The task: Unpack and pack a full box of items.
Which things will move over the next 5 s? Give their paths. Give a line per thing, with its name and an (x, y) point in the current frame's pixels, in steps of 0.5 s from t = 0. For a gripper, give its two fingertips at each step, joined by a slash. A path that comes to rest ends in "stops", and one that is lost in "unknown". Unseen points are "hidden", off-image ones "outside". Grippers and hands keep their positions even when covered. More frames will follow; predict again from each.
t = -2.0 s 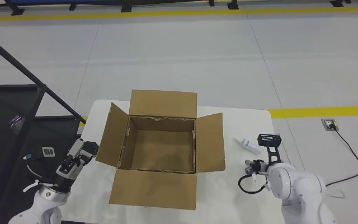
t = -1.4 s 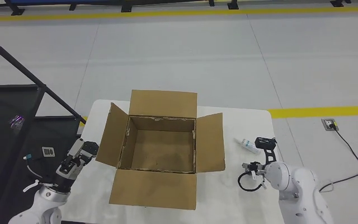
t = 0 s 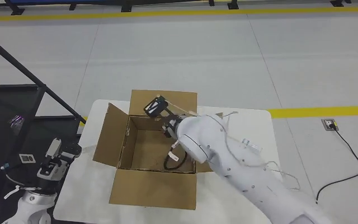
small spray can: (167, 130) (165, 138) (162, 146) stops
robot's right gripper: (166, 126)/(172, 119) (161, 147)/(166, 141) (152, 155)/(168, 137) (134, 144)/(157, 119) (177, 130)/(209, 107) (241, 140)/(275, 129) (242, 147)/(273, 136) (239, 153)/(258, 130) (250, 156)/(264, 133) (251, 155)/(259, 141) (253, 151)/(256, 146)

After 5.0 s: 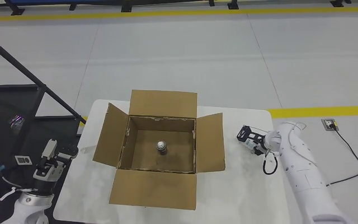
white nozzle bottle: (249, 144) (253, 110) (207, 121) (176, 131) (171, 136) hidden (173, 146) stops
robot's left gripper: (72, 145)/(51, 141) (72, 145)/(51, 141) (72, 145)/(51, 141) (72, 145)/(51, 141) (72, 145)/(51, 141) (72, 145)/(51, 141) (72, 145)/(51, 141) (72, 145)/(51, 141) (93, 145)/(81, 140) (114, 147)/(110, 142) (123, 149)/(124, 144)
robot's right gripper: (253, 151)/(256, 146) (253, 119)/(259, 115) (202, 124)/(206, 117) (178, 138)/(180, 131) (176, 143)/(179, 136) (174, 149)/(178, 136) (164, 143)/(171, 127) (144, 142)/(161, 110) (146, 152)/(164, 117) (157, 143)/(180, 114) (205, 128)/(221, 118)

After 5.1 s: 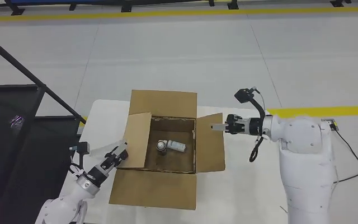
robot's left gripper: (123, 150)/(125, 143) (125, 150)/(129, 143) (124, 149)/(127, 143) (123, 149)/(125, 143) (109, 146)/(106, 139) (96, 178)/(87, 172) (109, 195)/(105, 189) (115, 193)/(106, 187) (117, 187)/(100, 178) (119, 164)/(101, 154) (125, 156)/(116, 146)
robot's right gripper: (211, 127)/(228, 120) (200, 138)/(213, 128) (178, 149)/(190, 133) (170, 151)/(182, 134) (167, 136)/(182, 120) (166, 125)/(183, 114) (190, 92)/(208, 97) (187, 99)/(203, 106) (186, 99)/(195, 107) (190, 98)/(194, 104) (185, 108)/(189, 115)

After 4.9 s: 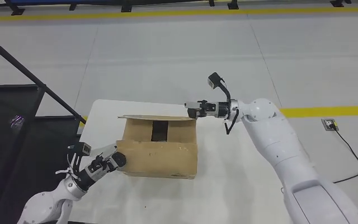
clear tape strip: (105, 150) (105, 150) (105, 150) (105, 150) (105, 150) (105, 151) (105, 151) (105, 151) (99, 148) (88, 141) (89, 135)
robot's left gripper: (124, 157)/(114, 147) (128, 153)/(122, 143) (131, 151)/(127, 142) (129, 150)/(126, 140) (123, 144)/(116, 135) (96, 141)/(78, 131) (91, 146)/(69, 137) (106, 164)/(90, 151) (110, 148)/(92, 134) (93, 136)/(71, 127) (90, 130)/(67, 122)
robot's right gripper: (186, 104)/(189, 110) (184, 116)/(188, 127) (180, 121)/(186, 135) (180, 122)/(185, 136) (179, 127)/(185, 140) (182, 128)/(187, 142) (182, 128)/(187, 142) (182, 128)/(187, 142) (182, 128)/(187, 142) (182, 128)/(187, 142) (180, 131)/(185, 143)

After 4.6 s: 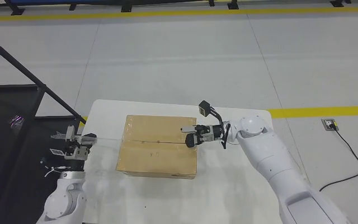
clear tape strip: (86, 139) (90, 134) (94, 129) (107, 126) (121, 124) (129, 124) (135, 126) (142, 127) (147, 130) (150, 135) (153, 139)
robot's left gripper: (92, 135)/(69, 126) (89, 129)/(67, 121) (92, 124)/(74, 117) (105, 122)/(91, 115) (120, 124)/(113, 119) (129, 127)/(127, 123) (136, 127)/(137, 123) (141, 128)/(144, 124) (148, 126)/(153, 123) (153, 128)/(159, 126) (119, 121)/(111, 119)
robot's right gripper: (182, 128)/(187, 142) (180, 132)/(185, 143) (183, 133)/(188, 145) (188, 133)/(191, 145) (193, 133)/(194, 144) (196, 134)/(196, 145) (198, 135)/(198, 146) (200, 135)/(199, 146) (203, 135)/(201, 146) (205, 134)/(202, 145) (200, 118)/(197, 134)

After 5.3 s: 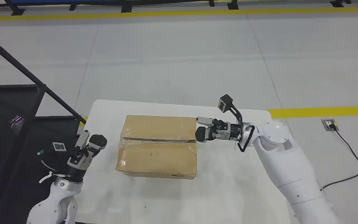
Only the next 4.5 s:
cardboard box: (158, 146) (158, 146) (158, 146) (158, 146) (160, 146) (167, 147) stops
clear tape strip: (154, 142) (154, 142) (154, 142) (154, 142) (156, 143) (163, 144) stops
robot's left gripper: (102, 136)/(85, 132) (122, 140)/(108, 133) (125, 137)/(115, 128) (106, 137)/(90, 126) (121, 141)/(107, 129) (126, 142)/(112, 131) (125, 144)/(110, 133) (121, 144)/(106, 133) stops
robot's right gripper: (198, 118)/(196, 134) (168, 120)/(174, 137) (164, 123)/(174, 139) (158, 124)/(169, 139) (147, 126)/(160, 140) (134, 129)/(150, 142) (118, 135)/(139, 145) (120, 135)/(141, 145) (137, 132)/(156, 144) (159, 128)/(175, 142)

